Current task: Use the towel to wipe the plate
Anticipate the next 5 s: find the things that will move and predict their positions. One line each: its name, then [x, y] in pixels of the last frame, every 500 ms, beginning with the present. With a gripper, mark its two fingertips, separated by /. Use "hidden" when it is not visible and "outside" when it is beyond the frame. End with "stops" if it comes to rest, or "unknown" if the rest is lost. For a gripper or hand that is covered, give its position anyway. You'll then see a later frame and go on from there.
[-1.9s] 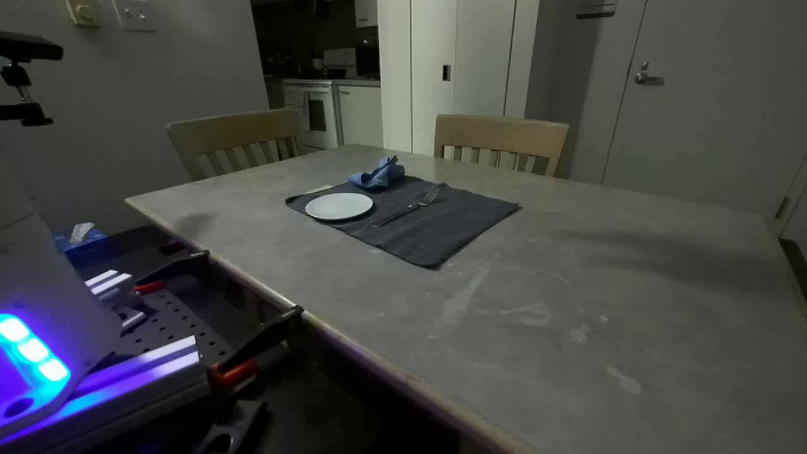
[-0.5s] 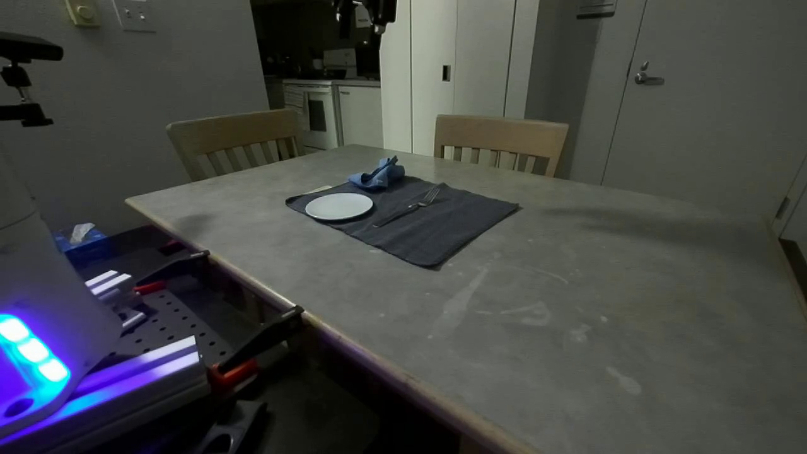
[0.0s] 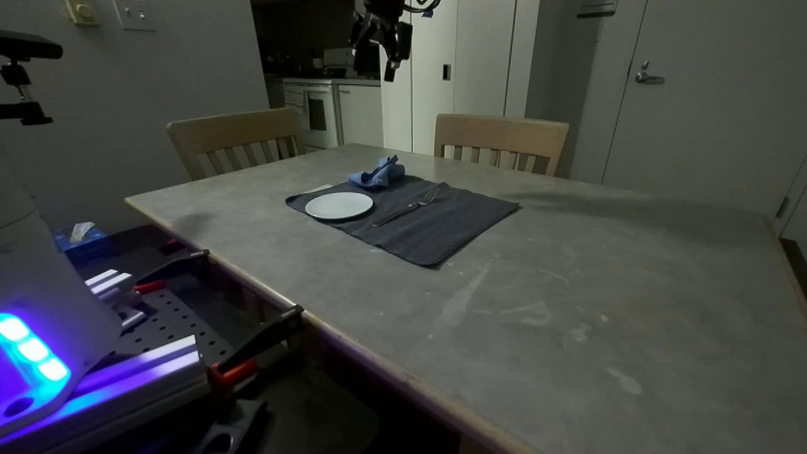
blue towel: [378, 175] [378, 175] [378, 175] [378, 175] [378, 175] [378, 175] [378, 175] [378, 175] [378, 176] [375, 176] [361, 171]
gripper: [389, 83]/[360, 74] [386, 122]/[357, 112] [386, 124]/[357, 114] [384, 151]/[356, 142] [395, 166]/[368, 157] [397, 158]/[369, 150] [394, 168]/[366, 160] [392, 177]/[366, 166] [384, 180]/[372, 174] [374, 180]/[372, 179] [358, 170]/[356, 169]

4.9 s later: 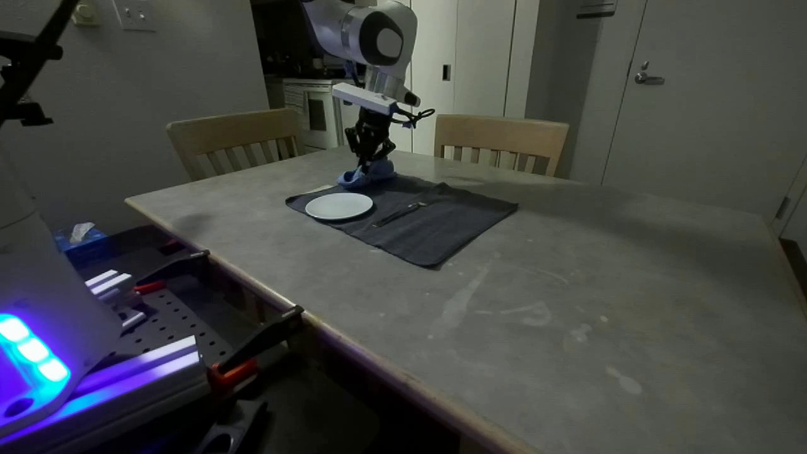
blue towel: [367, 174] [346, 163] [338, 181] [325, 204] [342, 209] [346, 205] [342, 198] [338, 192] stops
gripper: [363, 174]/[360, 173] [345, 162]/[343, 160] [341, 178]/[338, 177] [336, 206]/[333, 205] [354, 215]/[352, 214] [359, 208]/[356, 207] [353, 190]/[350, 188] [340, 187]/[338, 186] [330, 186]/[327, 185] [343, 196]/[341, 195] [348, 197]/[346, 195]

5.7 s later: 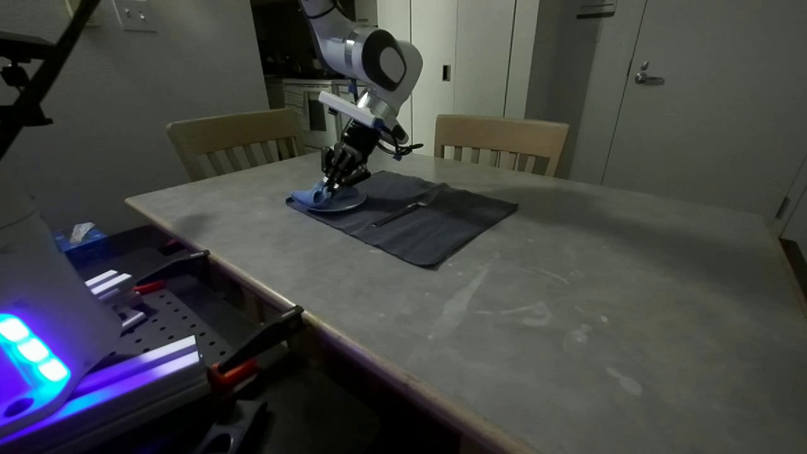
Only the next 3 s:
blue towel: [322, 197] [342, 185] [362, 173] [374, 170] [383, 170] stops
gripper: [329, 199]/[327, 197] [355, 195]/[353, 193] [361, 170]/[359, 169] [377, 161]/[375, 160] [382, 175]/[379, 174] [393, 158]/[373, 153] [393, 141]/[362, 134]

